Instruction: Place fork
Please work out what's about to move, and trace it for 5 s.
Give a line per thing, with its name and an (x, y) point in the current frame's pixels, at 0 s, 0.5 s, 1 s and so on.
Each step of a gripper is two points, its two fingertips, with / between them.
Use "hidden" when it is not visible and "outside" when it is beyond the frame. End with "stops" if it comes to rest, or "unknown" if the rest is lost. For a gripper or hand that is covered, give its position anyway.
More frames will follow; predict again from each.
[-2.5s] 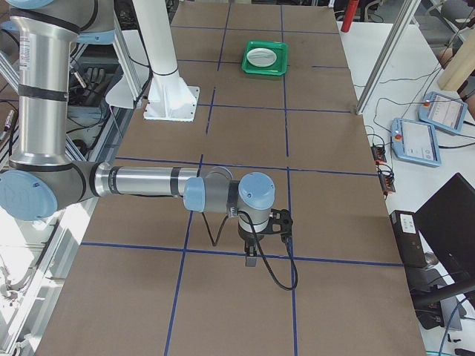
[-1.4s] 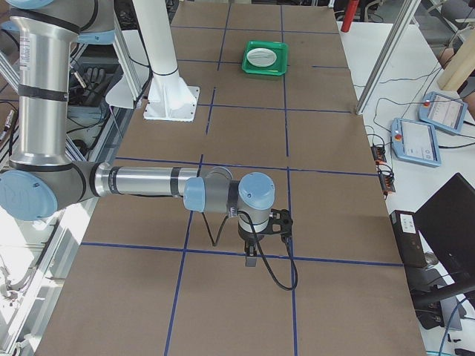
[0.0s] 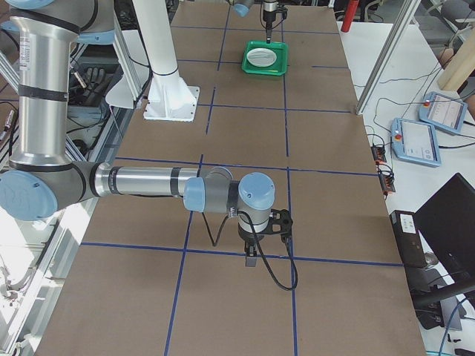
pale green plastic fork: (260, 57) (260, 57) (260, 57) (260, 57) (261, 57) (261, 57) (261, 56) (262, 52) (264, 47) stops
right gripper: (268, 44)/(269, 41) (266, 50)/(267, 47) (265, 56)/(265, 53) (264, 58)/(264, 56) (263, 60)/(263, 57) (263, 59)/(263, 57) (263, 57)/(263, 56) (264, 53)/(264, 51) (265, 48)/(265, 47) (267, 42)/(267, 40) (271, 32)/(271, 30)

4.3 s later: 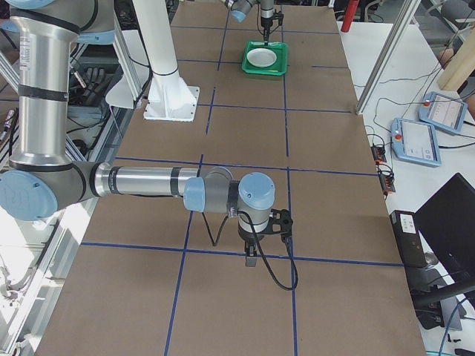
right gripper: (266, 45)/(266, 44) (270, 35)/(270, 33) (274, 26)/(274, 23) (276, 21)/(276, 18) outside outside outside outside outside outside outside

